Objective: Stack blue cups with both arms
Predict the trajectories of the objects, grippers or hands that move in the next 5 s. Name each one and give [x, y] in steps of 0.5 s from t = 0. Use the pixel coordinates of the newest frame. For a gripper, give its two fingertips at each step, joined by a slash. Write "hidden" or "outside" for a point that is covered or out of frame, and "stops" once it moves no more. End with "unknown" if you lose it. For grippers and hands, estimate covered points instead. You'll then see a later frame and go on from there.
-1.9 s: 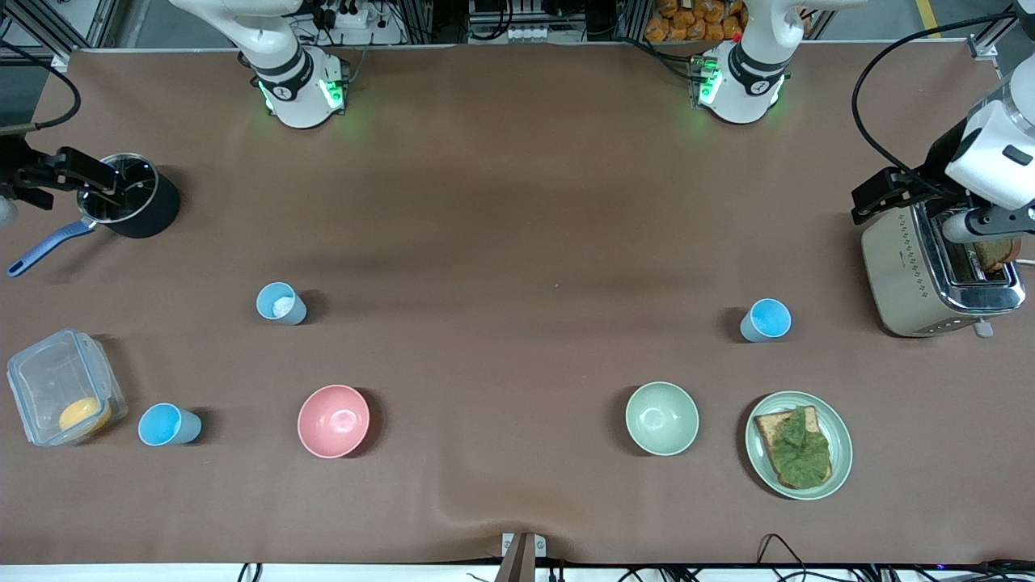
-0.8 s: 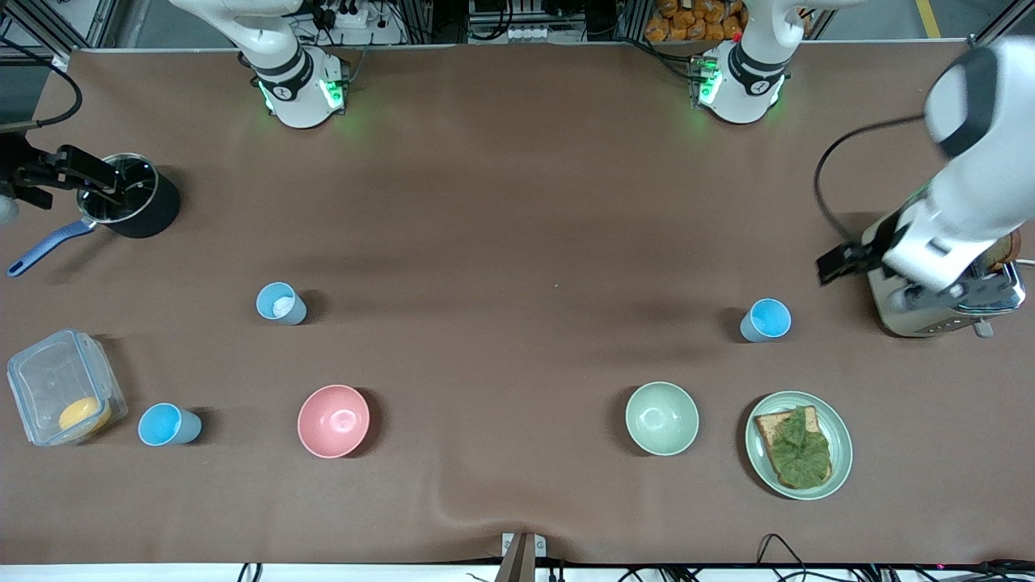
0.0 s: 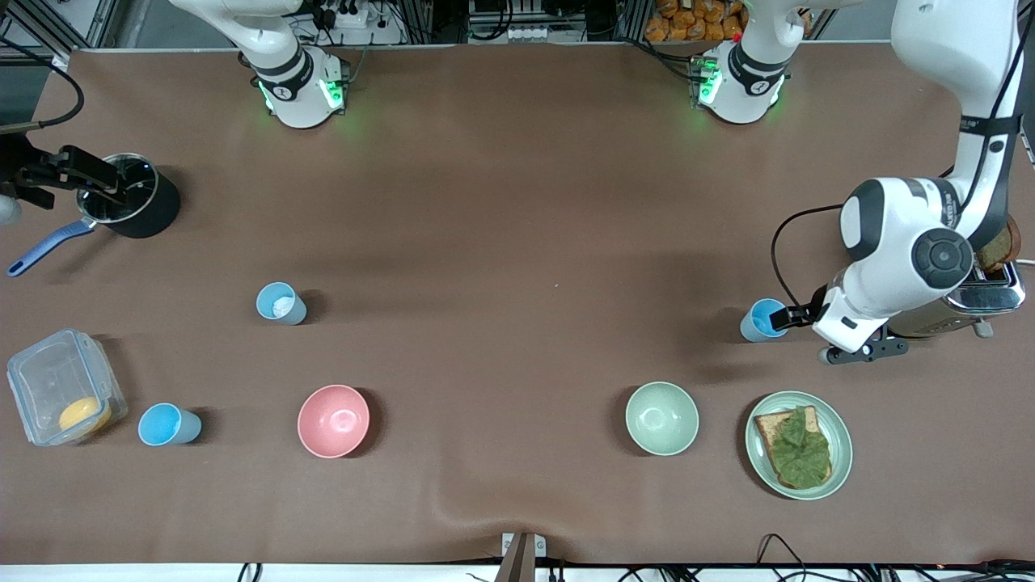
bright blue cup: [765, 320] [765, 320] [765, 320] [770, 323] [774, 325] [774, 328] [769, 331] [764, 333] [748, 330] [740, 328] [738, 328]
robot's left gripper: [779, 327]/[823, 320] [774, 322]/[817, 315] [771, 320]/[810, 313] [770, 319]/[793, 315] [784, 321]/[786, 321] [799, 332]/[800, 332] [795, 334]/[797, 334] [783, 333]/[785, 333] [768, 331]/[770, 331] [758, 329]/[760, 329] [756, 329]/[758, 329]
robot's right gripper: [56, 202]/[123, 197] [58, 202]/[124, 197] [60, 202]/[127, 197] [60, 202]/[127, 197] [61, 202]/[127, 197] [130, 232]/[190, 225] [171, 261]/[225, 256] [208, 288]/[255, 285] [223, 307]/[267, 303] [230, 308]/[273, 305] [252, 307]/[268, 306]

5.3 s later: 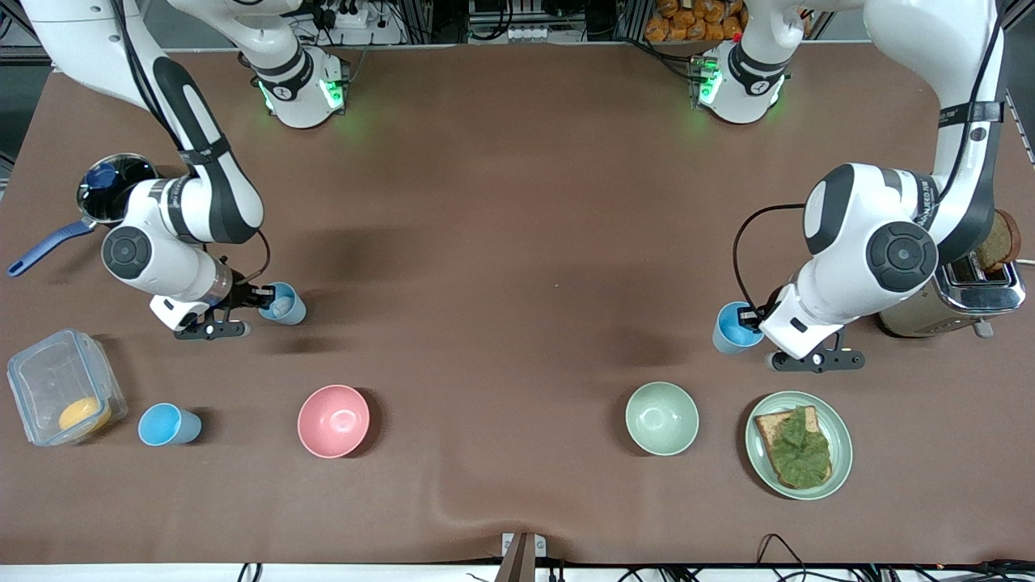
pale blue cup: [281, 304] [311, 296] [405, 282] [483, 269] [520, 269] stops
bright blue cup: [737, 328] [737, 328] [737, 328] [728, 326] [706, 321] [664, 309] [608, 287] [543, 257] [520, 261] stops
robot's left gripper: [756, 329]/[758, 329] [756, 328]/[758, 328] [756, 328]/[757, 328] [750, 327]/[752, 327] [728, 322]/[729, 322] [688, 310]/[690, 310] [621, 281]/[622, 280] [557, 250]/[559, 249] [531, 255]/[532, 254] stops
robot's right gripper: [262, 305]/[264, 305] [286, 299]/[287, 299] [384, 281]/[385, 281] [471, 262]/[472, 262] [508, 264]/[510, 265] [494, 271]/[516, 278] [417, 278]/[463, 293] [302, 283]/[354, 291] [192, 275]/[246, 273] [129, 262]/[185, 257] [92, 211]/[153, 204]

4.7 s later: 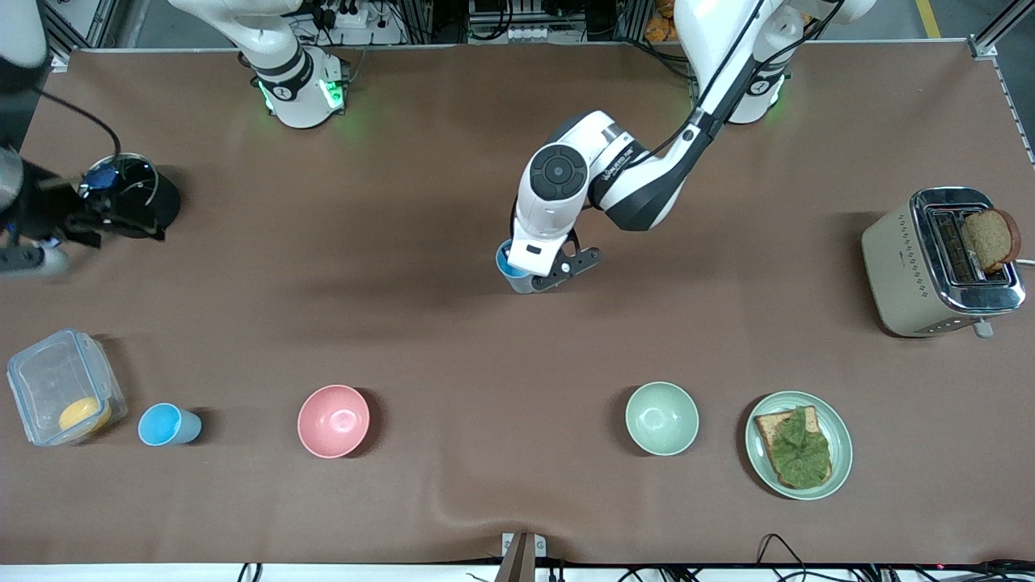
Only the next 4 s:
robot's left gripper: [532, 255]/[533, 254] [534, 252]/[536, 251] [527, 257]/[544, 249] [552, 287]/[597, 266] [680, 276]/[735, 257] [766, 247]/[830, 235] [828, 207]/[896, 194] stops
robot's right gripper: [102, 241]/[162, 234] [95, 209]/[156, 201] [94, 210]/[156, 202] [81, 210]/[145, 202] [63, 208]/[130, 201] [68, 202]/[135, 195] stops

